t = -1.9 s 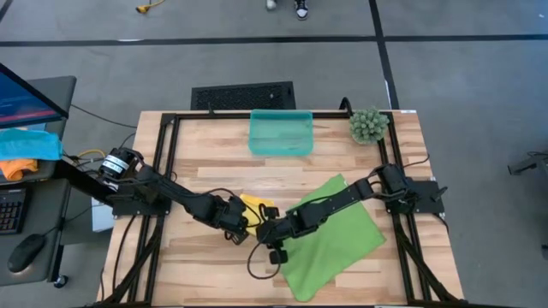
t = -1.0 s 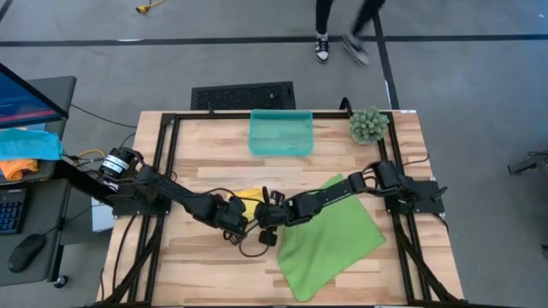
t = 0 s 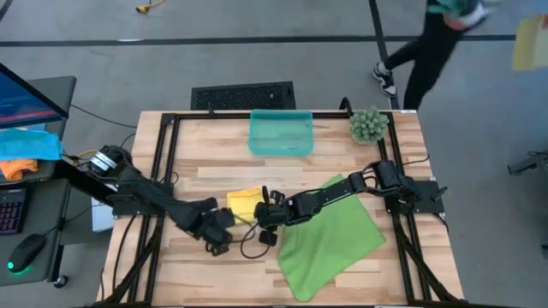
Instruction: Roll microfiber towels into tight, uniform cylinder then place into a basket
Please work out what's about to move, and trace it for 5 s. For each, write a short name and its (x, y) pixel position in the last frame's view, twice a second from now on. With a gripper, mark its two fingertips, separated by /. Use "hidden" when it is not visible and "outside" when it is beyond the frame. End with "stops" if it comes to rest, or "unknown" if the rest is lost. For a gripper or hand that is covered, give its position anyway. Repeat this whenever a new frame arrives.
robot's left gripper: (223, 224)/(225, 233) (235, 228)/(235, 238) (240, 224)/(240, 233) (240, 221)/(240, 230) (236, 216)/(236, 224) stops
robot's right gripper: (261, 223)/(262, 218) (261, 223)/(263, 218) (261, 224)/(263, 218) (261, 224)/(263, 218) (261, 224)/(263, 218) (262, 224)/(263, 218) (268, 222)/(268, 215) (269, 233)/(267, 227) (268, 235)/(266, 228) (269, 233)/(266, 221) (265, 227)/(263, 216)

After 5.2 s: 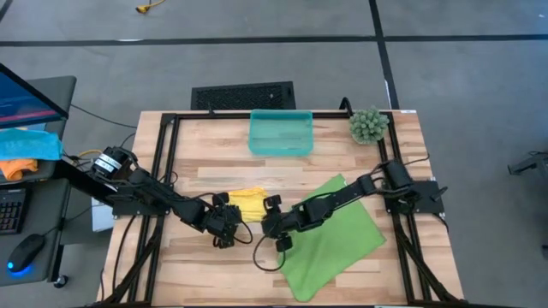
yellow microfiber towel: (248, 205) (248, 205) (247, 204) (247, 203) (247, 204) (247, 209) (247, 213) stops
robot's left gripper: (233, 218)/(234, 226) (233, 218)/(234, 226) (233, 218)/(234, 226) (233, 218)/(234, 226) (229, 218)/(230, 227) (226, 226)/(227, 235) (236, 235)/(236, 244) (235, 224)/(236, 233) stops
robot's right gripper: (265, 228)/(262, 217) (266, 226)/(263, 216) (265, 224)/(263, 215) (265, 214)/(265, 206) (265, 217)/(265, 215) (263, 226)/(263, 224) (263, 229)/(263, 228) (263, 230)/(263, 229) (263, 232)/(263, 229) (260, 234)/(261, 227) (267, 232)/(267, 224)

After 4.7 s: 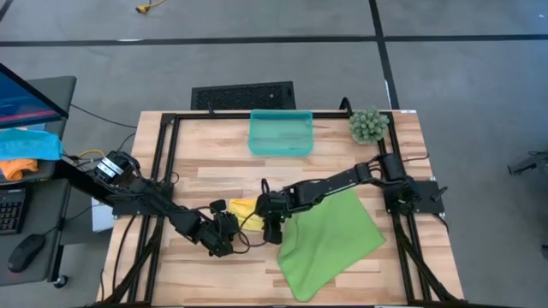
robot's right gripper: (262, 230)/(263, 221) (270, 243)/(267, 234) (263, 245)/(260, 239) (261, 227)/(260, 221) (262, 222)/(262, 215) (264, 225)/(263, 214) (264, 224)/(262, 215) (263, 220)/(262, 211) stops

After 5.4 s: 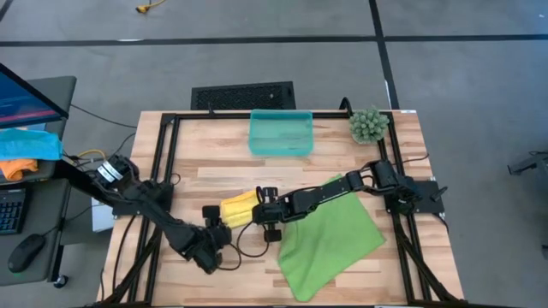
yellow microfiber towel: (243, 209) (243, 210) (243, 210) (244, 216) (243, 232) (244, 235) (245, 237) (245, 238) (245, 236) stops
robot's left gripper: (226, 225)/(227, 234) (230, 227)/(231, 235) (232, 217)/(233, 225) (230, 218)/(230, 220) (225, 235)/(225, 236) stops
robot's right gripper: (263, 218)/(263, 218) (262, 219)/(262, 218) (262, 221)/(262, 220) (262, 224)/(262, 223) (257, 251)/(257, 249) (256, 256)/(256, 254) (256, 258)/(256, 254) (258, 255)/(258, 248) (252, 262)/(249, 255) (250, 251)/(249, 243) (253, 239)/(253, 231)

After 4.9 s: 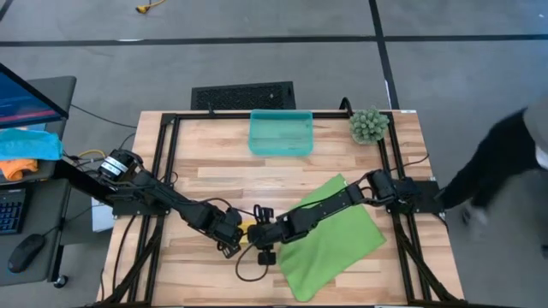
robot's left gripper: (226, 235)/(227, 237) (225, 234)/(228, 241) (215, 224)/(218, 232) (230, 237)/(231, 246) stops
robot's right gripper: (252, 240)/(252, 232) (254, 239)/(254, 232) (255, 240)/(255, 233) (255, 240)/(255, 233) (255, 241)/(255, 234) (254, 241)/(254, 233) (258, 242)/(258, 229) (278, 231)/(276, 221) (289, 223)/(288, 214) (268, 237)/(266, 227) (261, 243)/(258, 233)

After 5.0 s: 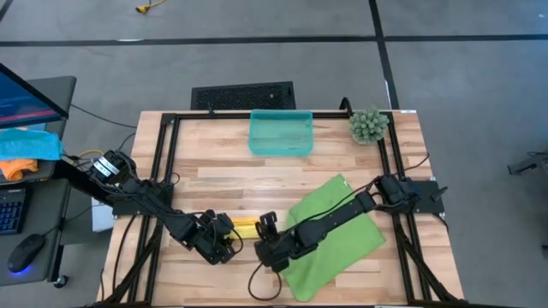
yellow microfiber towel: (244, 228) (244, 228) (243, 227) (242, 227) (242, 227) (241, 226) (241, 225) (242, 225) (242, 228) (242, 239) (242, 239)
robot's left gripper: (227, 235)/(231, 242) (227, 235)/(231, 242) (227, 235)/(231, 242) (228, 236)/(231, 244) (224, 240)/(225, 249) (228, 231)/(228, 239) (228, 232)/(228, 240) (227, 225)/(227, 233) (224, 226)/(225, 228) (220, 238)/(220, 239) (222, 232)/(222, 232)
robot's right gripper: (261, 243)/(258, 233) (260, 241)/(257, 231) (260, 233)/(259, 223) (260, 232)/(260, 224) (261, 230)/(260, 228) (261, 231)/(261, 228) (261, 232)/(261, 230) (262, 233)/(261, 230) (260, 243)/(260, 240) (256, 257)/(256, 254) (251, 258)/(252, 256)

